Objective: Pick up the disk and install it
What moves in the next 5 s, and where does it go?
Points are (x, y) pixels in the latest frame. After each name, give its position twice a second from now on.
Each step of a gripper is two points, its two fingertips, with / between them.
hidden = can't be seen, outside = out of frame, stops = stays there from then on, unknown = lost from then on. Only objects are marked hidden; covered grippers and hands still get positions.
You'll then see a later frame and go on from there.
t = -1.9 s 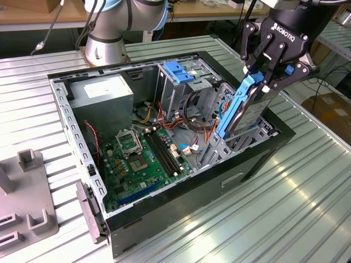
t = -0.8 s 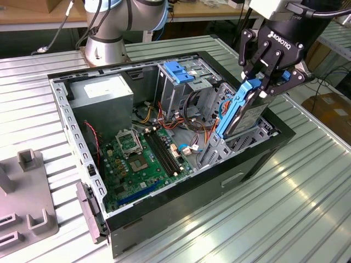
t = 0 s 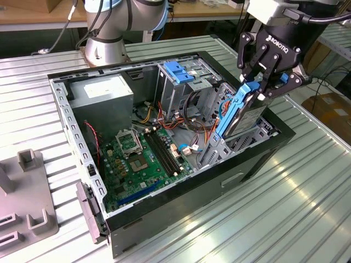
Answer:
hard disk in blue caddy: (249, 109) (247, 112) (246, 114) (244, 117) (243, 119) (241, 122) (239, 125) (237, 128) (235, 131) (232, 135) (230, 139)
gripper: (244, 94)/(253, 104) (243, 96)/(252, 105) (241, 99)/(250, 108) (240, 101)/(249, 111) (238, 104)/(247, 114) (236, 108)/(244, 117) (234, 111)/(242, 120) (233, 114)/(241, 123) (232, 116)/(239, 125) stops

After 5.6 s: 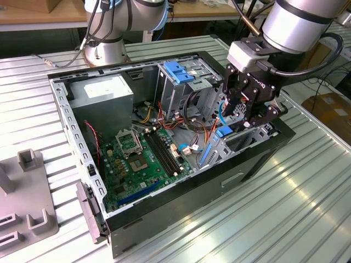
gripper: (229, 114)/(241, 128) (236, 122)/(236, 122) (236, 122)/(236, 122) (236, 122)/(236, 122) (237, 122)/(237, 122) (242, 120)/(242, 120) (249, 117)/(249, 117) (251, 116)/(251, 117) (253, 115)/(253, 115) (253, 112)/(253, 112) (254, 109)/(254, 109)

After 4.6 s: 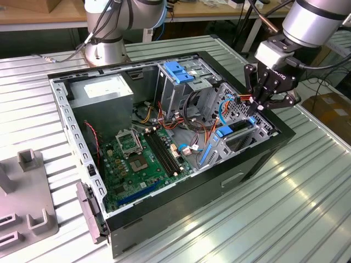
gripper: (253, 111)/(253, 111) (254, 109)/(254, 109) (255, 108)/(255, 108) (254, 105)/(254, 105) (253, 102)/(253, 102) (253, 102)/(253, 102) (253, 102)/(253, 102) (253, 102)/(253, 102) (253, 102)/(253, 102) (254, 101)/(254, 101) (254, 98)/(254, 98)

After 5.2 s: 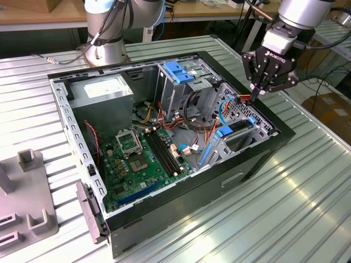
gripper: (254, 97)/(254, 97) (254, 95)/(254, 95) (252, 94)/(256, 96) (248, 91)/(261, 97) (248, 91)/(261, 96) (249, 91)/(262, 96) (250, 92)/(262, 95) (249, 92)/(262, 95) (249, 93)/(262, 95) (249, 93)/(261, 94) (251, 94)/(259, 94)

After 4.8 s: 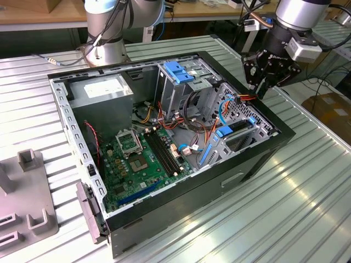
gripper: (250, 93)/(260, 94) (253, 94)/(257, 94) (255, 92)/(257, 92) (255, 92)/(257, 92) (251, 94)/(254, 94) (251, 94)/(253, 94) stops

